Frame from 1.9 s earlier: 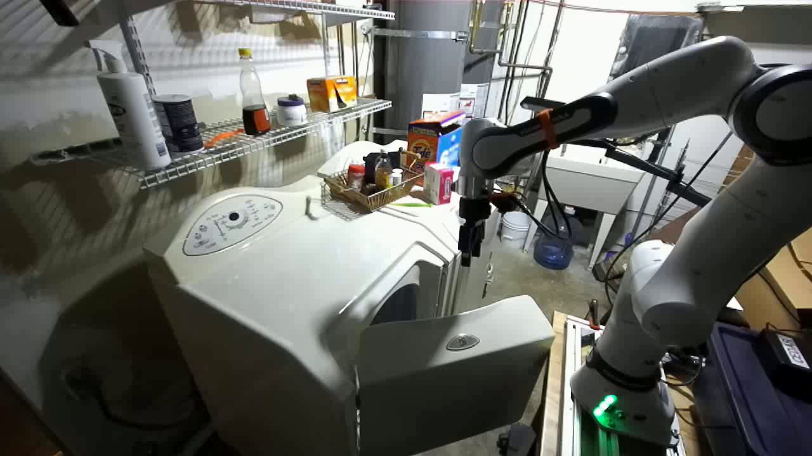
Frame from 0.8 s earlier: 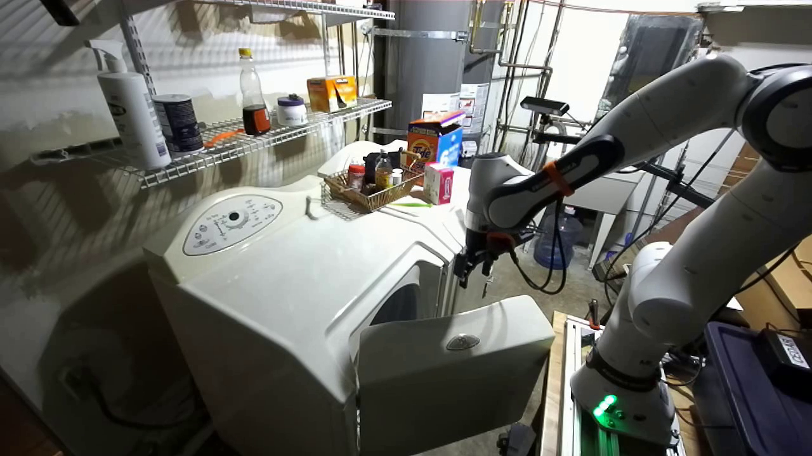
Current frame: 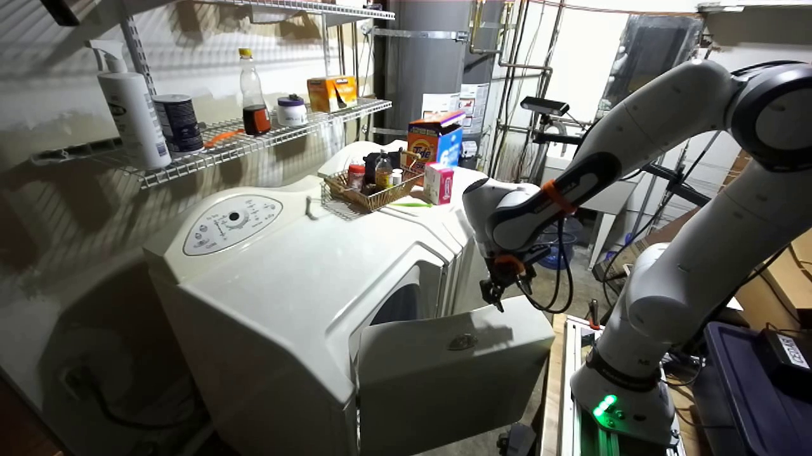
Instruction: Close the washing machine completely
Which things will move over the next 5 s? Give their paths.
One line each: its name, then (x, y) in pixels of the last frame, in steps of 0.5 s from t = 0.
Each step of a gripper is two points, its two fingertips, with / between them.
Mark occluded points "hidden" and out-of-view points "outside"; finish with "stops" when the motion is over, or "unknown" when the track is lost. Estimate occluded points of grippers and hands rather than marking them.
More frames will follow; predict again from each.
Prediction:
white washing machine door: (450, 376) (450, 376) (450, 375) (439, 366) (425, 356) (418, 353) (411, 350) (400, 347) stops
gripper: (527, 292)/(501, 308) (528, 297)/(502, 313) (521, 316)/(497, 331) (495, 307)/(474, 320) (476, 295)/(456, 307) (478, 296)/(460, 307) (472, 301)/(465, 306) (454, 298)/(454, 299) (446, 300)/(445, 300) (446, 290)/(446, 290) (442, 290)/(442, 290)

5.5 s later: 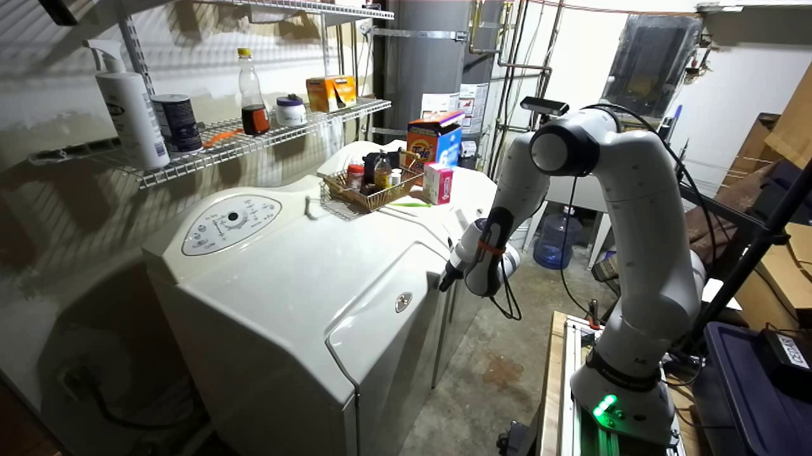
gripper: (441, 290)/(441, 290) (441, 290)/(441, 290) (440, 290)/(440, 290) (440, 290)/(440, 290) (442, 290)/(442, 290) (452, 292)/(452, 292) (449, 291)/(449, 291) (442, 286)/(442, 286) (441, 285)/(441, 285) (449, 283)/(447, 287) (467, 280)/(460, 294)

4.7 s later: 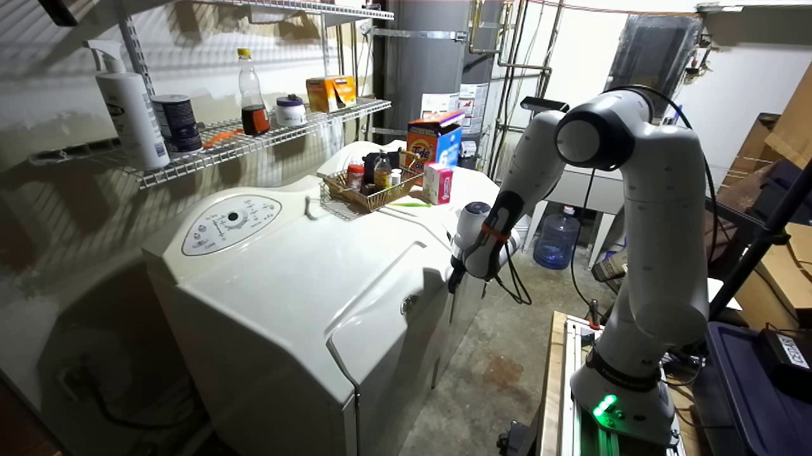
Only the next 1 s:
gripper: (456, 283)/(452, 292) (471, 269)/(463, 287) (477, 250)/(466, 267)

